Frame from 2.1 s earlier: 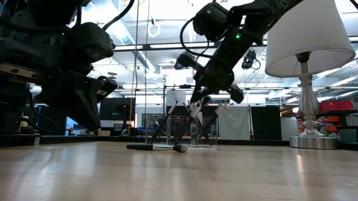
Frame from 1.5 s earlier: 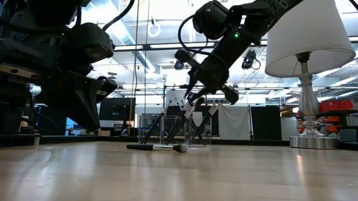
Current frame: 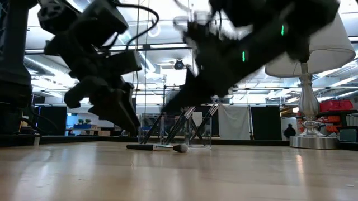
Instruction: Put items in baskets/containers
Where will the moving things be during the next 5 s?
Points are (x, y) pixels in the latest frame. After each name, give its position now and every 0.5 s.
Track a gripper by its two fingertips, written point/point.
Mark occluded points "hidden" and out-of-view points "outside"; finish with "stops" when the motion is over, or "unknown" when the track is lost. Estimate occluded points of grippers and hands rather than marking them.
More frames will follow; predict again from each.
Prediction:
round-headed makeup brush: (157, 147) (157, 147) (156, 147) (153, 147) (198, 121) (209, 92) (212, 70) (214, 86) (208, 112) (203, 121) (203, 123)
left gripper: (134, 132)/(139, 126) (140, 135)/(144, 129) (140, 135)/(144, 129) (133, 137)/(139, 133) (90, 147)/(104, 144) (83, 149)/(98, 146) (84, 149)/(99, 145) (85, 149)/(99, 145) (91, 147)/(103, 143) (93, 146)/(105, 142) (102, 125)/(111, 122)
right gripper: (162, 111)/(167, 113) (154, 140)/(165, 143) (156, 147)/(159, 150) (155, 147)/(158, 150) (199, 117)/(202, 119) (211, 86)/(215, 89) (215, 64)/(219, 69) (216, 79)/(220, 83) (212, 98)/(217, 101) (206, 100)/(212, 105) (203, 80)/(209, 88)

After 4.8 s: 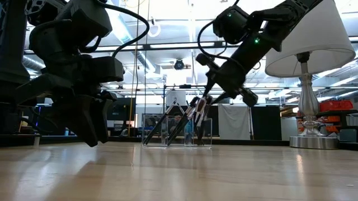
left gripper: (93, 146)/(105, 142) (115, 93)/(120, 91) (108, 53)/(111, 51) (103, 52)/(103, 43) (108, 61)/(106, 52) (113, 68)/(110, 60) (114, 71)/(110, 64) stops
right gripper: (204, 96)/(211, 103) (203, 57)/(206, 65) (240, 18)/(243, 22) (276, 23)/(274, 30) (290, 41)/(289, 47) (298, 58)/(299, 63) (302, 64)/(301, 69) stops

